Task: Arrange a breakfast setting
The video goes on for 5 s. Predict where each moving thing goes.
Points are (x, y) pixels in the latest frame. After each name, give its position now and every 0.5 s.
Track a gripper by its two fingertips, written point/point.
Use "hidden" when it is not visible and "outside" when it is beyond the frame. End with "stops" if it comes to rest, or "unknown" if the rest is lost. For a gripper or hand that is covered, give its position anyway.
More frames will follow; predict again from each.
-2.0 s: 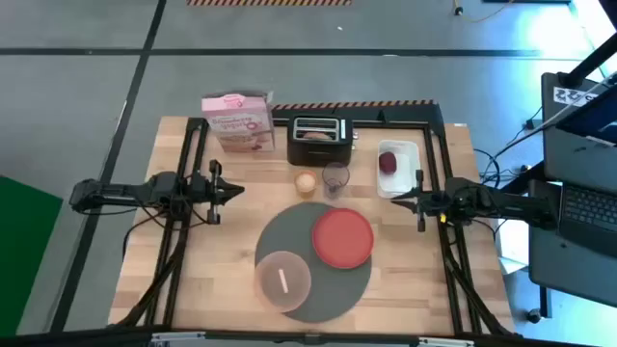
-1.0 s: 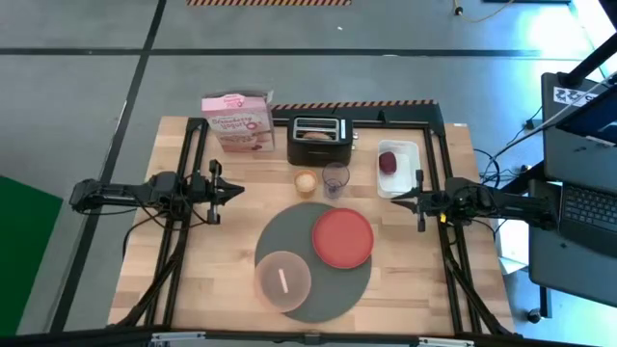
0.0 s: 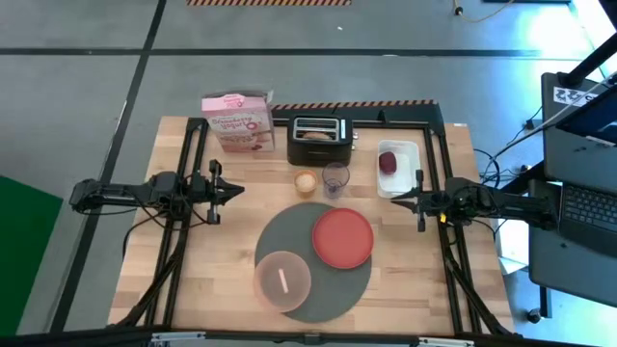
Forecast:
robot's left gripper: (245, 189)/(245, 191) (245, 189)/(245, 191) (245, 189)/(245, 190) (212, 167)/(211, 168) (155, 117)/(154, 118) (174, 85)/(174, 86) (229, 40)/(230, 41) (191, 52)/(192, 53) (217, 81)/(217, 81) (233, 94)/(239, 103) (233, 92)/(242, 104)
robot's right gripper: (391, 202)/(391, 200) (391, 202)/(391, 200) (391, 195)/(391, 193) (415, 153)/(415, 151) (435, 128)/(435, 128) (416, 99)/(418, 98) (393, 77)/(396, 75) (385, 83)/(387, 81) (369, 89)/(371, 87) stops

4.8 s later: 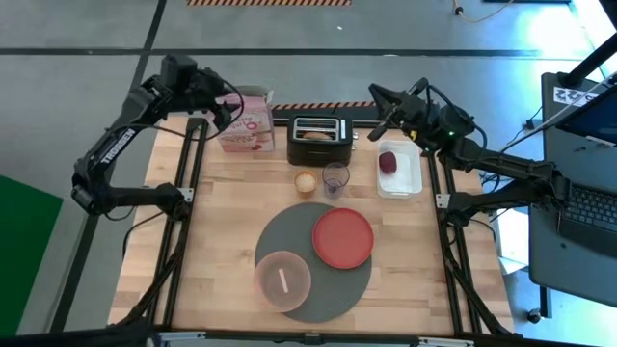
pink cereal box: (239, 122) (239, 120) (239, 123) (238, 125) (239, 127) (240, 130) (242, 140) (248, 148) (255, 156) (260, 161) (265, 165)
robot's left gripper: (231, 93)/(240, 105) (230, 88)/(240, 100) (230, 97)/(239, 106) (235, 108)/(241, 117) (241, 117)/(245, 127) (246, 125)/(246, 127) (251, 132)/(251, 132) (262, 129)/(262, 129) (262, 136)/(262, 136) (264, 138)/(268, 141) (265, 132)/(274, 141)

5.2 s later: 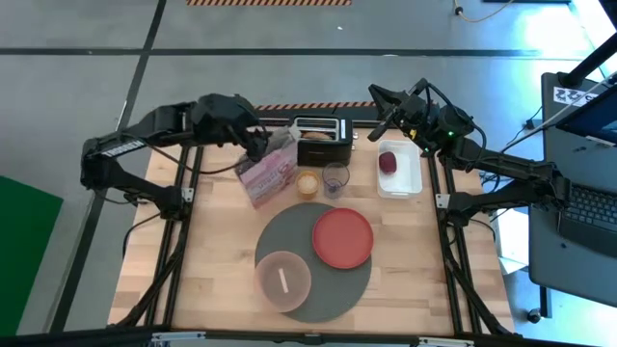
robot's left gripper: (262, 121)/(272, 132) (215, 141)/(225, 148) (230, 177)/(236, 181) (234, 198)/(239, 203) (232, 204)/(238, 209) (231, 198)/(245, 209) (238, 189)/(252, 204) (243, 192)/(257, 208) (247, 187)/(262, 202) (253, 184)/(268, 199) (255, 180)/(269, 192)
robot's right gripper: (369, 87)/(371, 85) (369, 88)/(370, 86) (363, 93)/(365, 91) (362, 92)/(364, 90) (362, 92)/(364, 90) (362, 92)/(364, 90) (361, 94)/(363, 92) (360, 95)/(362, 93) (360, 95)/(362, 93) (360, 95)/(361, 93) (357, 101)/(358, 99)

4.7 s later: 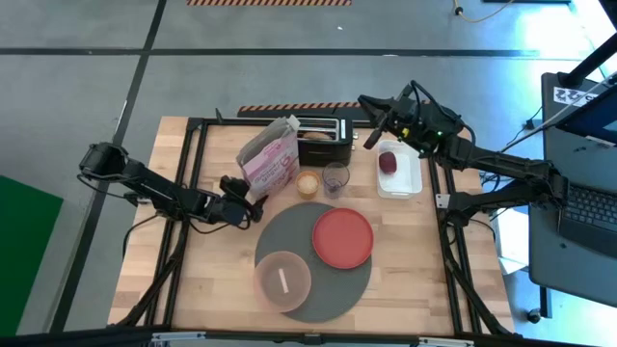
pink cereal box: (269, 160) (270, 160) (270, 161) (271, 162) (268, 162) (252, 152) (236, 143) (235, 159) (240, 180) (252, 200) (265, 221)
robot's left gripper: (254, 181)/(270, 195) (257, 182)/(268, 192) (259, 186)/(269, 195) (260, 187)/(267, 194) (256, 186)/(263, 193) (245, 179)/(252, 185) (233, 164)/(237, 174) (215, 149)/(213, 164) (228, 172)/(222, 185) (232, 187)/(224, 197) (240, 181)/(233, 190)
robot's right gripper: (358, 98)/(360, 96) (357, 101)/(358, 99) (356, 102)/(358, 100) (356, 103)/(358, 101) (356, 102)/(358, 101) (356, 103)/(358, 101) (363, 93)/(365, 91) (365, 89)/(367, 88) (372, 81)/(374, 79) (373, 82)/(375, 80) (370, 87)/(371, 84)

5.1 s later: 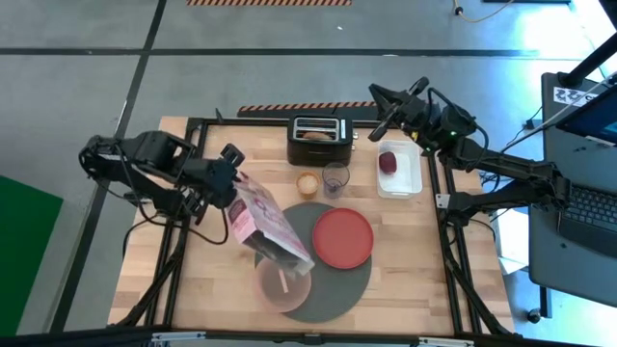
pink cereal box: (267, 225) (264, 220) (261, 216) (259, 214) (260, 218) (262, 222) (263, 223) (264, 221) (265, 219) (263, 221) (263, 224)
robot's left gripper: (240, 182)/(233, 191) (239, 182)/(232, 190) (246, 182)/(237, 188) (248, 185)/(240, 190) (253, 184)/(245, 188) (255, 190)/(247, 192) (257, 190)/(248, 191) (257, 188)/(249, 188) (257, 189)/(249, 189) (257, 192)/(249, 191) (258, 193)/(250, 192)
robot's right gripper: (369, 87)/(371, 85) (369, 88)/(371, 86) (368, 89)/(369, 87) (366, 91)/(368, 89) (365, 92)/(367, 90) (363, 95)/(365, 93) (360, 101)/(361, 98) (355, 109)/(357, 106) (354, 111)/(355, 109) (353, 115)/(354, 113) (352, 118)/(354, 116)

